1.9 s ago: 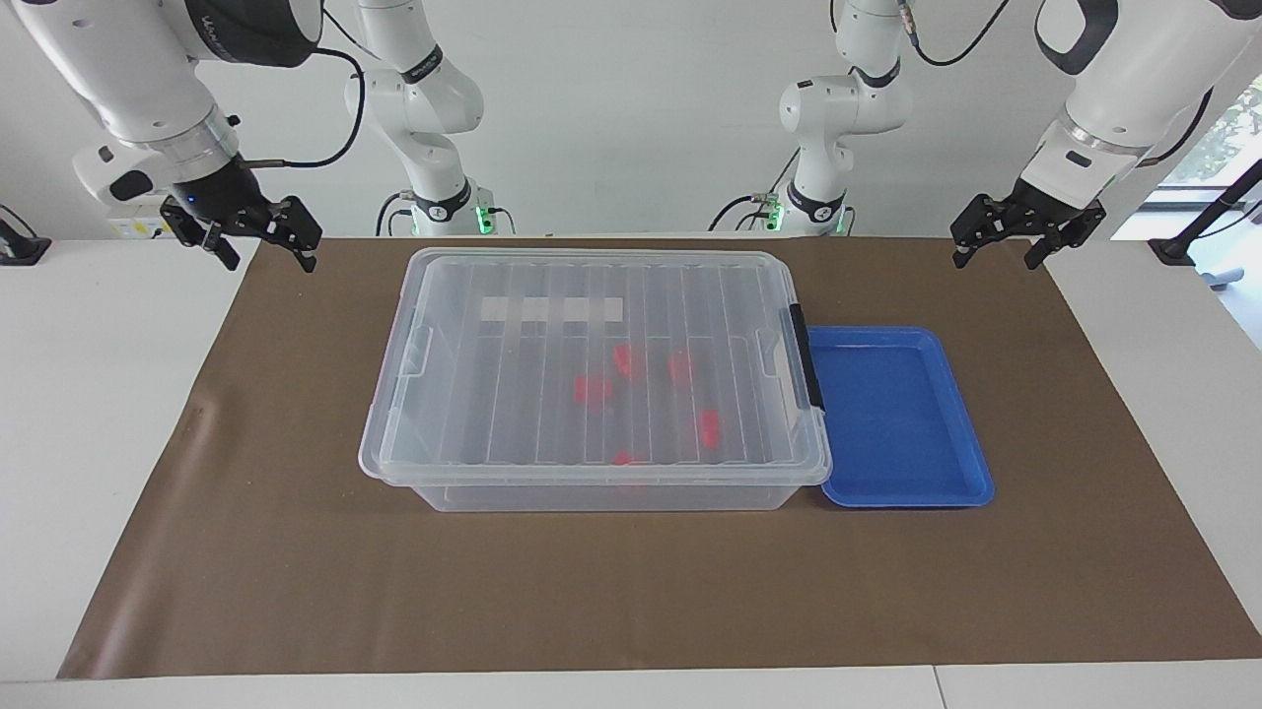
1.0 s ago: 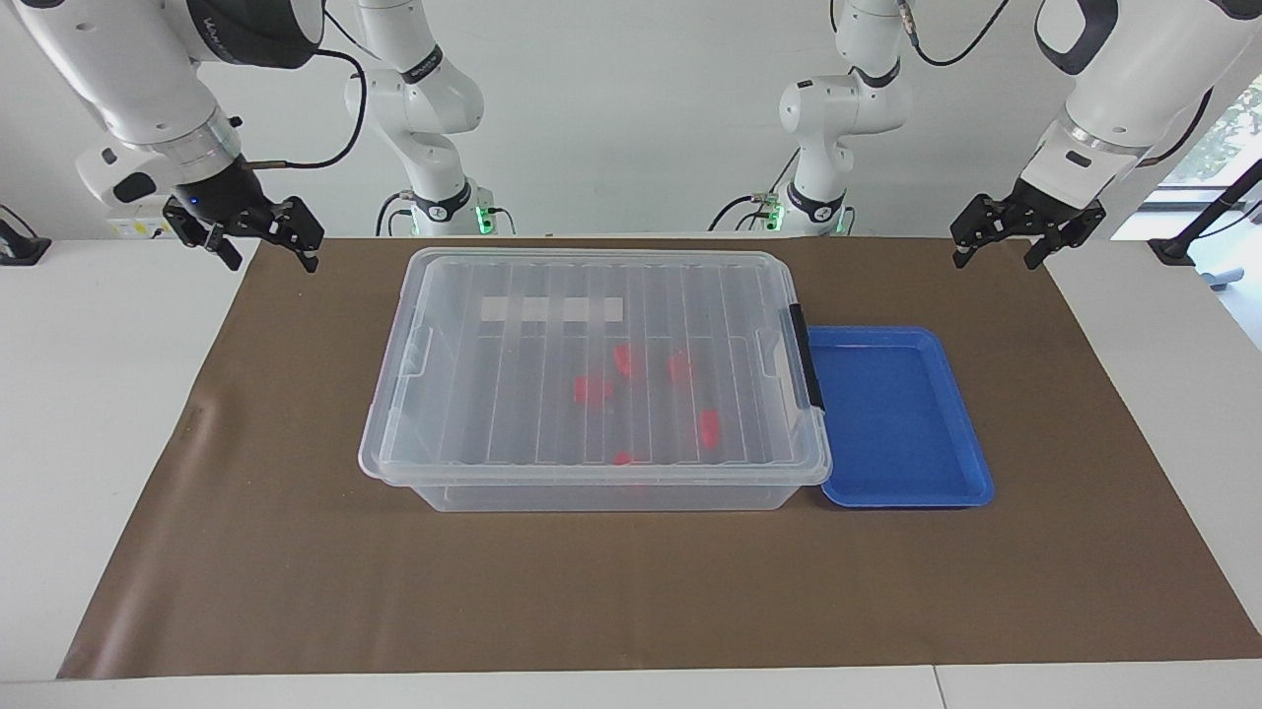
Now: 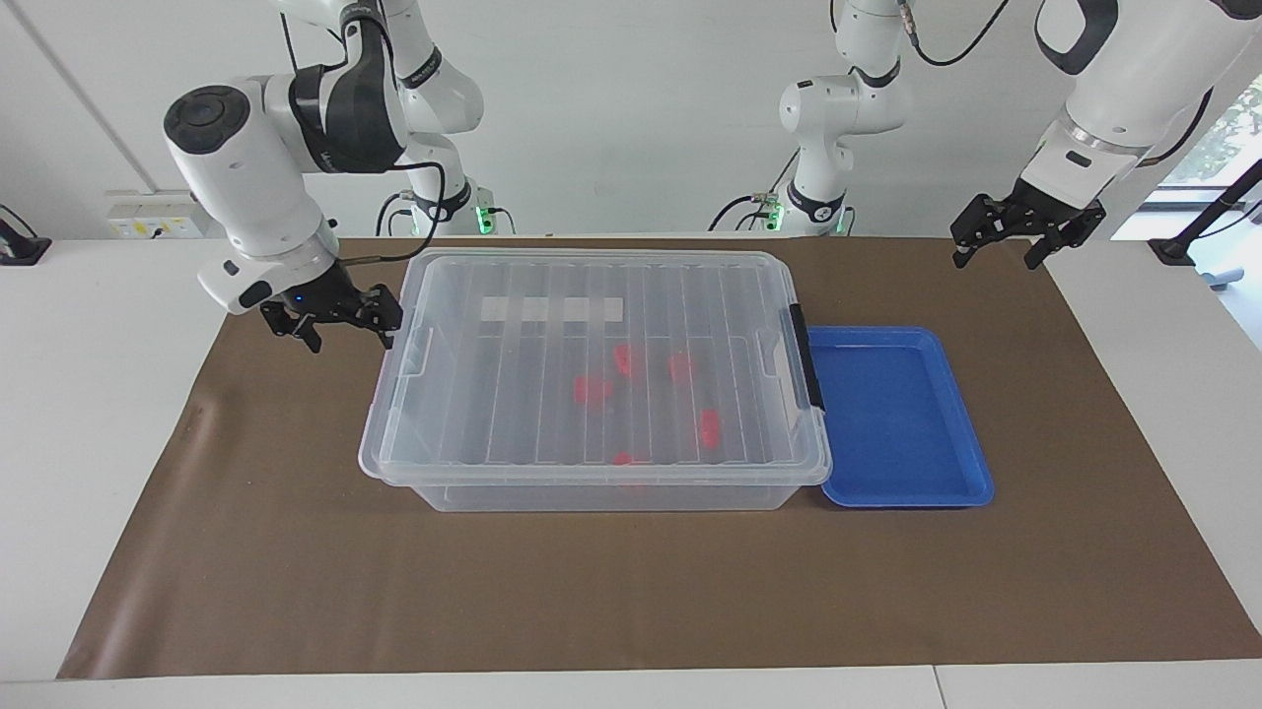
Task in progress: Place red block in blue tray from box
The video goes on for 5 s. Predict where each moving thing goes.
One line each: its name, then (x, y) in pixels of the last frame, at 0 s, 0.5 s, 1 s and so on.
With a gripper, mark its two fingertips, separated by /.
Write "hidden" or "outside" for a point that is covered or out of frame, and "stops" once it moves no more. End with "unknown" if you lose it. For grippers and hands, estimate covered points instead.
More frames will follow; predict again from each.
clear plastic box lid: (596, 362) (596, 362) (594, 362) (569, 362) (540, 362) (506, 361) (479, 360) (453, 358) (440, 358) stops
robot's left gripper: (966, 260)/(1032, 260) (966, 260)/(1032, 260) (961, 256)/(1028, 257) (960, 254)/(1026, 255) (962, 255)/(1030, 255) (946, 263)/(1017, 266) (847, 259)/(918, 266) (739, 276)/(803, 280) (701, 323)/(760, 323) (682, 372)/(737, 372) (683, 385)/(736, 384)
robot's right gripper: (320, 347)/(387, 344) (346, 363)/(409, 361) (343, 363)/(405, 361) (319, 365)/(380, 365) (286, 363)/(348, 364) (256, 361)/(318, 361) (231, 359)/(294, 356) (206, 356)/(270, 351) (196, 354)/(261, 348) (187, 343)/(255, 337) (191, 317)/(262, 309)

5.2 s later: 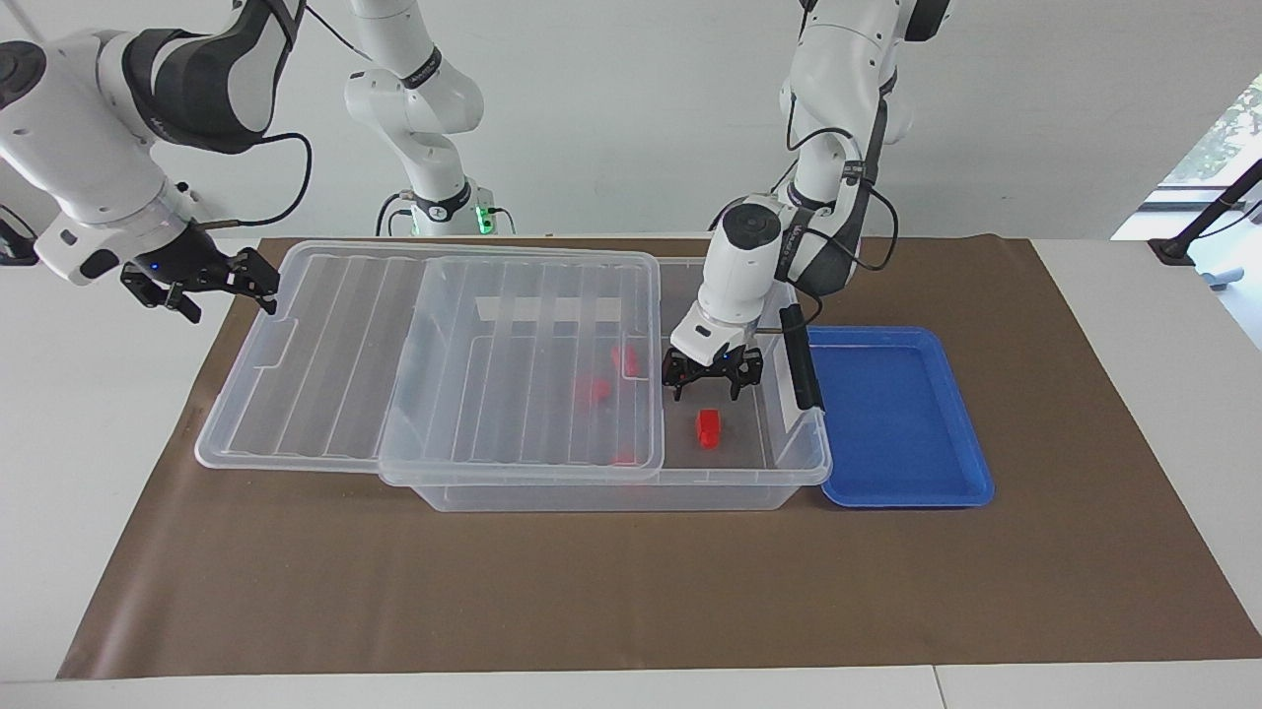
clear plastic box lid: (440, 358) (440, 358) (440, 358) (440, 358) (440, 358) (440, 358) (440, 358) (440, 358) (446, 358) (462, 359) (482, 360)
red block: (708, 427) (708, 427) (708, 427) (710, 427) (731, 383) (796, 348) (852, 359) (889, 393) (896, 416) stops
robot's left gripper: (679, 397)/(732, 396) (692, 419)/(744, 420) (686, 423)/(737, 424) (700, 430)/(719, 430) (716, 393)/(736, 393) (768, 330)/(789, 329) (878, 351)/(900, 350) (893, 388)/(914, 388) (883, 420)/(902, 419) (875, 421)/(904, 421) (886, 385)/(943, 383)
robot's right gripper: (198, 316)/(269, 309) (205, 313)/(275, 306) (209, 309)/(277, 303) (208, 309)/(277, 303) (207, 309)/(275, 303) (177, 310)/(203, 309) (188, 339)/(189, 339) (216, 356)/(217, 356) (239, 361)/(239, 361) (256, 362)/(257, 362) (276, 366)/(277, 366)

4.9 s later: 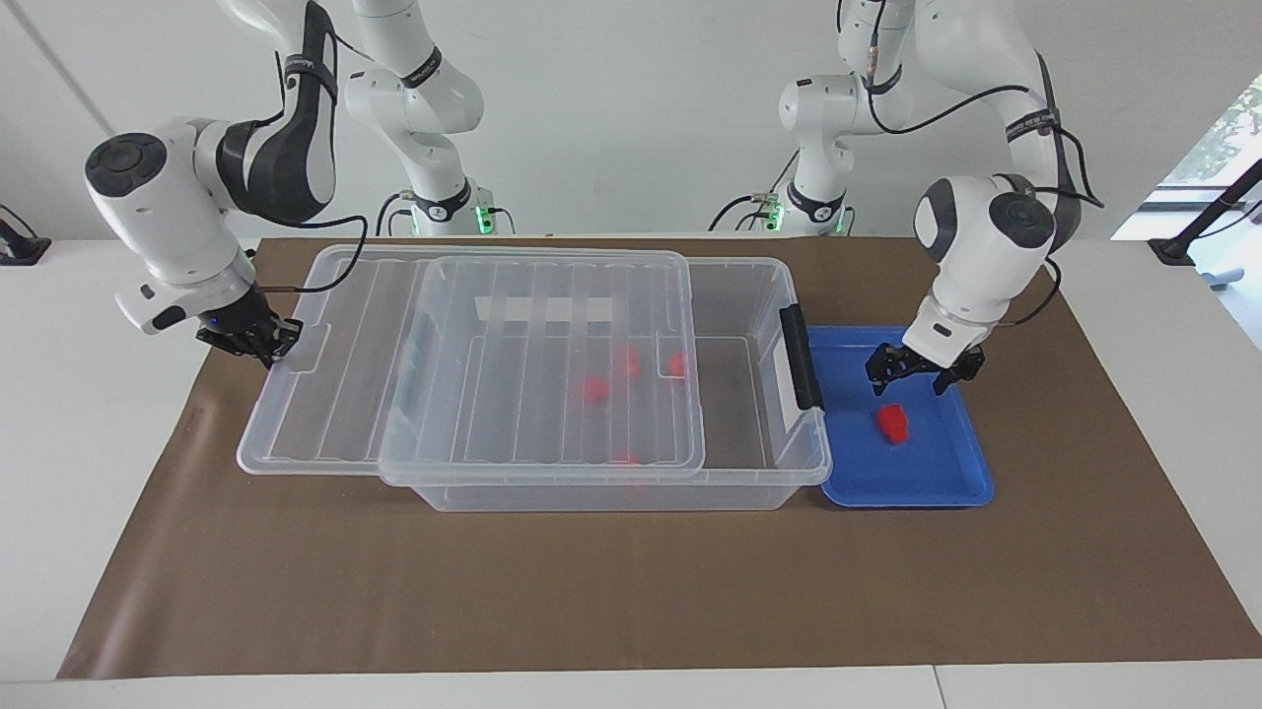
clear plastic box lid: (479, 360) (503, 360) (512, 360) (530, 361) (548, 362) (566, 362) (583, 362) (588, 362) stops
robot's left gripper: (882, 392)/(937, 391) (920, 331)/(983, 329) (932, 272)/(998, 271) (945, 251)/(1011, 249) stops
robot's right gripper: (274, 365)/(274, 365) (296, 368)/(297, 368) (304, 369)/(305, 369) (320, 370)/(320, 370) (336, 370)/(337, 370) (353, 370)/(354, 370) (371, 368)/(372, 368) (374, 368)/(374, 368) (376, 368)/(377, 368) (381, 367)/(381, 367) (361, 341)/(366, 342)

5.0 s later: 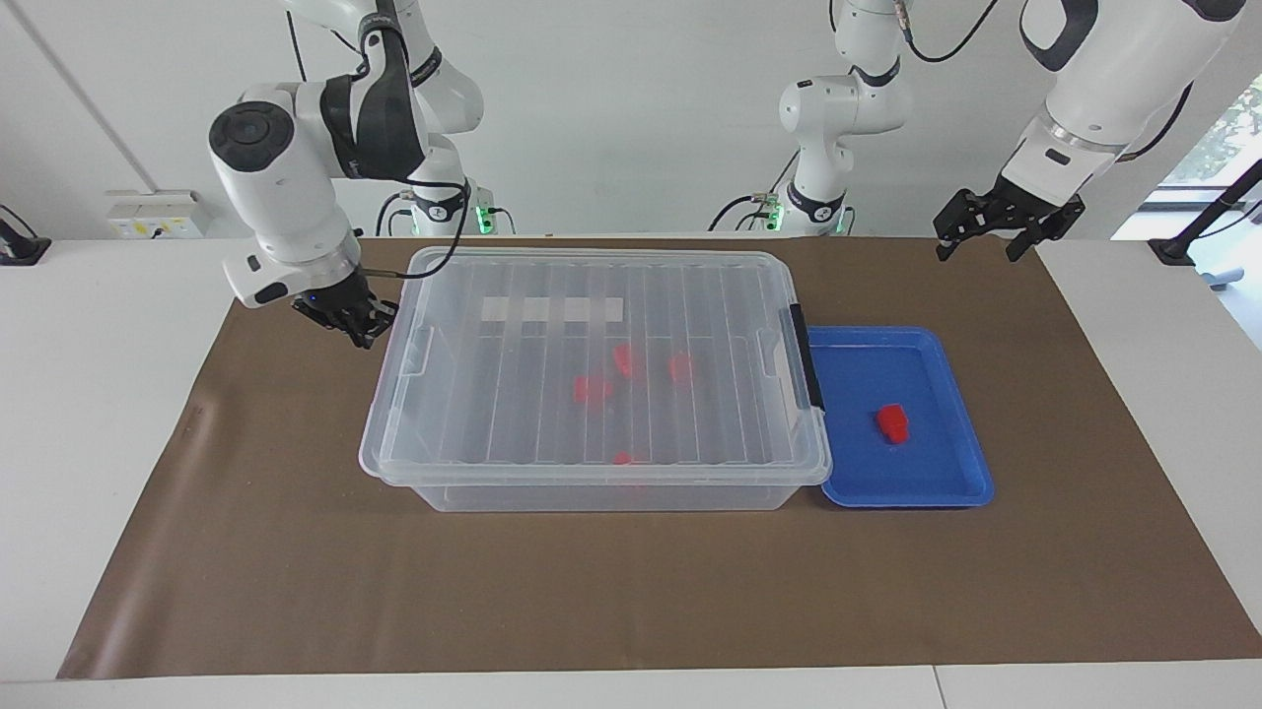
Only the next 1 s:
robot's right gripper: (360, 341)/(366, 342) (274, 276)/(334, 286) (195, 239)/(266, 249)

